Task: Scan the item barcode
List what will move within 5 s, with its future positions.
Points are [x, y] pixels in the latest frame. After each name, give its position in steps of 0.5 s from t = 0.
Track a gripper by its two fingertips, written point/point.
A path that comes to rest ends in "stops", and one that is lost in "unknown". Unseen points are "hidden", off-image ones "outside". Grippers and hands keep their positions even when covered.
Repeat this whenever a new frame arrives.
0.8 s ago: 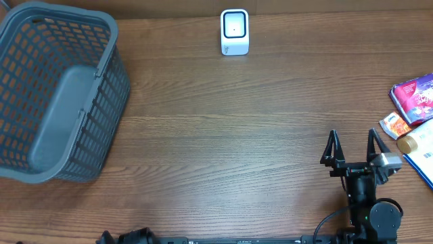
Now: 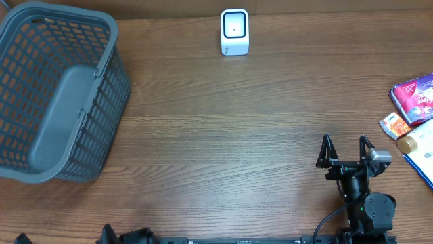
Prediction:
robot's left gripper: [22, 231]/[97, 221] [57, 208]/[120, 201] [94, 144]/[142, 145] [117, 138]/[156, 138] [116, 144]/[153, 142] stops

